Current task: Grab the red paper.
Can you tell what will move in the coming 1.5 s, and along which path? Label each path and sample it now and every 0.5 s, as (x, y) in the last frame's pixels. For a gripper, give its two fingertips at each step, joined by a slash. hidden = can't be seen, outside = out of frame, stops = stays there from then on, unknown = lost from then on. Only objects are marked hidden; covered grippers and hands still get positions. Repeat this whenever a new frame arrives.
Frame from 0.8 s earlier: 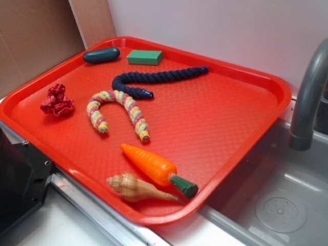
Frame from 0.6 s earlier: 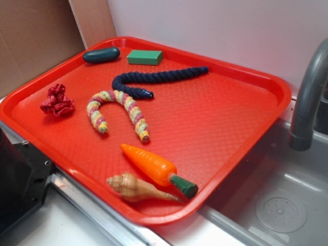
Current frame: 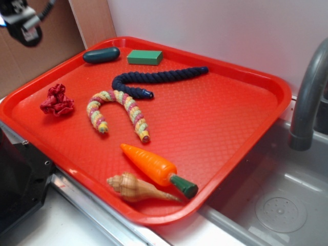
robot's right gripper: (11, 15)/(36, 27) (23, 60)/(51, 70) (53, 93)/(75, 104) (63, 104)/(78, 112)

